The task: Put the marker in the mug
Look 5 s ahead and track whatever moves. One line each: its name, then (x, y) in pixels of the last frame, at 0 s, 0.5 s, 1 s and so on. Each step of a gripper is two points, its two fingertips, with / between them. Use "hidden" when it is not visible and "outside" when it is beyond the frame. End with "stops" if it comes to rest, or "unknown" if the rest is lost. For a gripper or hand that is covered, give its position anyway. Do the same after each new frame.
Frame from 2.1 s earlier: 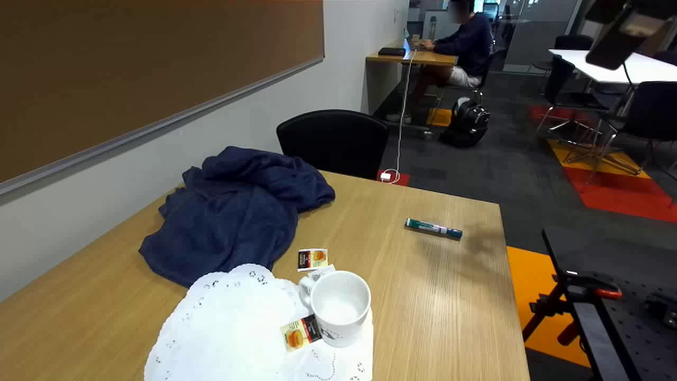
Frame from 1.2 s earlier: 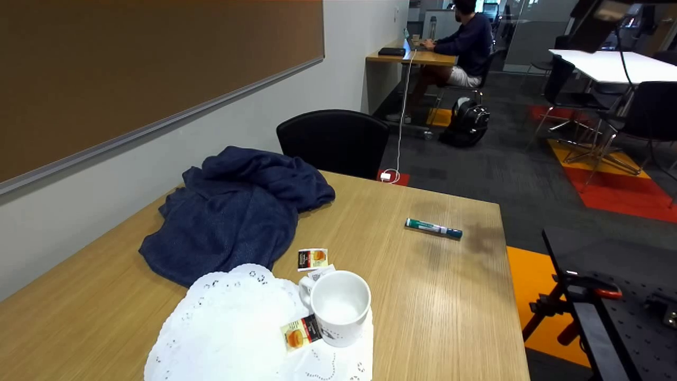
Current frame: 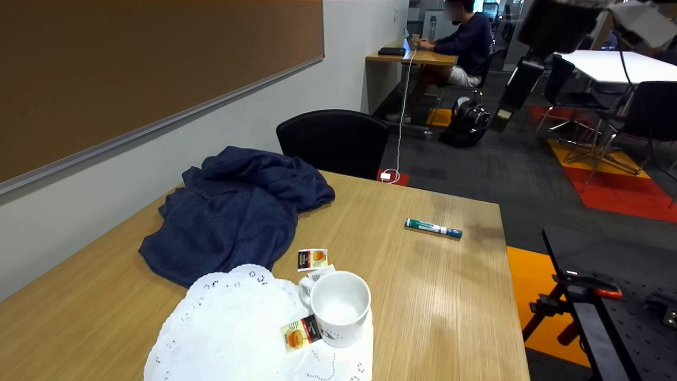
green and white marker: (434, 229) (434, 229) (434, 229) (434, 229) (434, 229) (434, 229) (434, 229) (434, 229) (434, 229) (432, 225) (430, 215)
gripper: (503, 110)/(494, 128) (500, 136)/(492, 157) (487, 134)/(477, 154) (469, 155)/(457, 173) (457, 173)/(447, 193) (451, 189)/(444, 212) (444, 198)/(442, 221) (432, 199)/(429, 223) (425, 208)/(423, 226) (422, 218)/(421, 223) (417, 210)/(416, 216)

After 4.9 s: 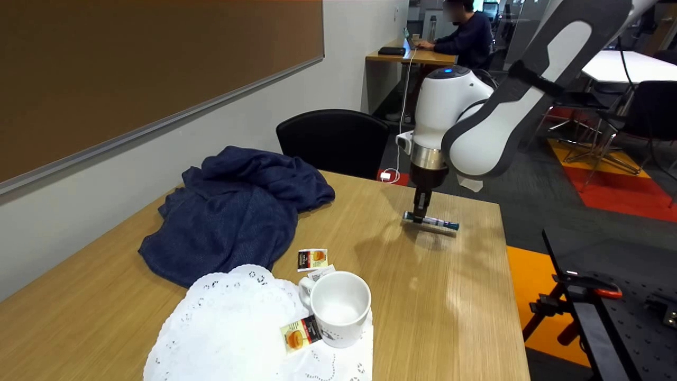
green and white marker: (431, 221) (429, 196) (427, 171) (409, 179) (405, 184) (392, 188) (375, 191) (359, 192) (353, 199) (369, 212) (367, 216)
gripper: (419, 215)/(418, 221) (413, 187)/(411, 192) (410, 165)/(408, 170) (390, 170)/(387, 177) (386, 175)/(383, 182) (375, 180)/(373, 186) (354, 185)/(355, 191) (335, 181)/(340, 187) (337, 193)/(348, 198) (357, 210)/(371, 214) (353, 210)/(367, 215)

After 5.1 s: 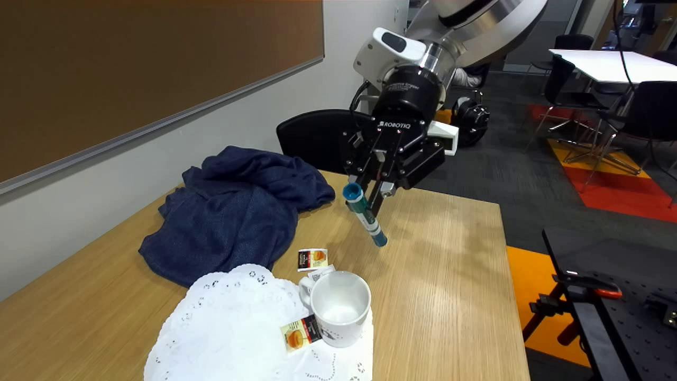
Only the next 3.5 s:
green and white marker: (366, 216) (361, 231) (354, 253) (348, 259) (342, 265) (336, 283) (341, 314) (341, 314)
gripper: (352, 211)/(367, 215) (352, 225)/(367, 230) (346, 247)/(360, 253) (339, 257)/(353, 263) (328, 256)/(340, 262) (324, 261)/(347, 272) (316, 250)/(369, 273) (312, 222)/(380, 248)

